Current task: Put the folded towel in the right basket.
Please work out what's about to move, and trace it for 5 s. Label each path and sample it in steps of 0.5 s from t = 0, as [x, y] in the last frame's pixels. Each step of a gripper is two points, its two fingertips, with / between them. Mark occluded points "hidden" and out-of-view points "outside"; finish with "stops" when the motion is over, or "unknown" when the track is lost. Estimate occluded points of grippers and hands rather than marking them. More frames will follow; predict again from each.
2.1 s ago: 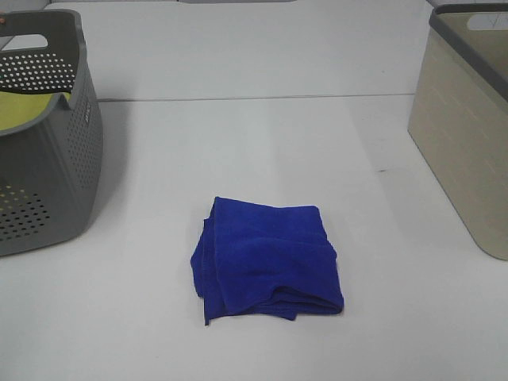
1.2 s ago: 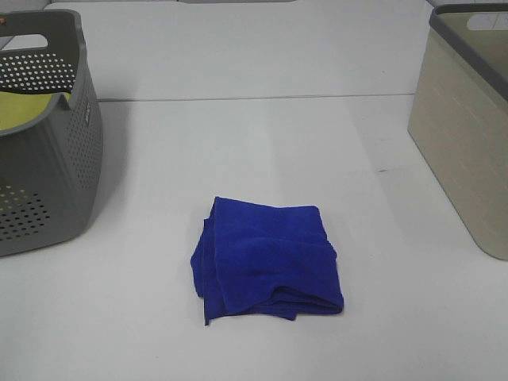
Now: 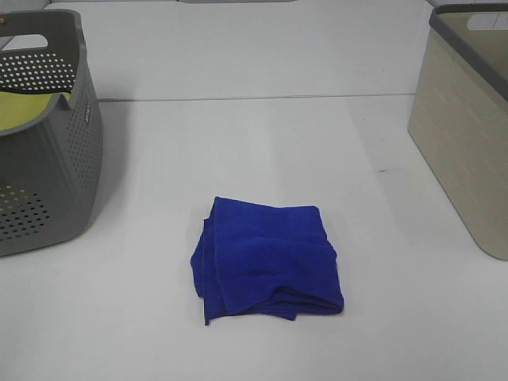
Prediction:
black robot gripper: outside outside outside outside outside outside [455, 88]/[506, 107] [355, 152]/[403, 167] [325, 207]/[371, 220] [317, 243]/[362, 258] [297, 243]/[341, 263]

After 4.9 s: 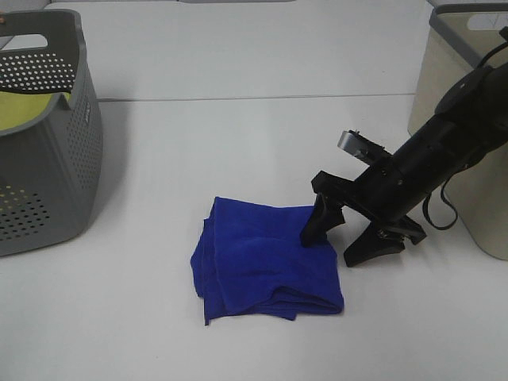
folded blue towel: [268, 260] [240, 260] [234, 261] [238, 259] [250, 216] [333, 114] [461, 47] [503, 28] [500, 29] hidden hidden
black robot gripper: [304, 240]/[348, 261] [250, 262]/[299, 272] [269, 280]/[279, 278] [273, 273]/[282, 269] [280, 202]/[288, 201] [367, 94]/[375, 96] [470, 34]/[478, 37] outside outside outside outside

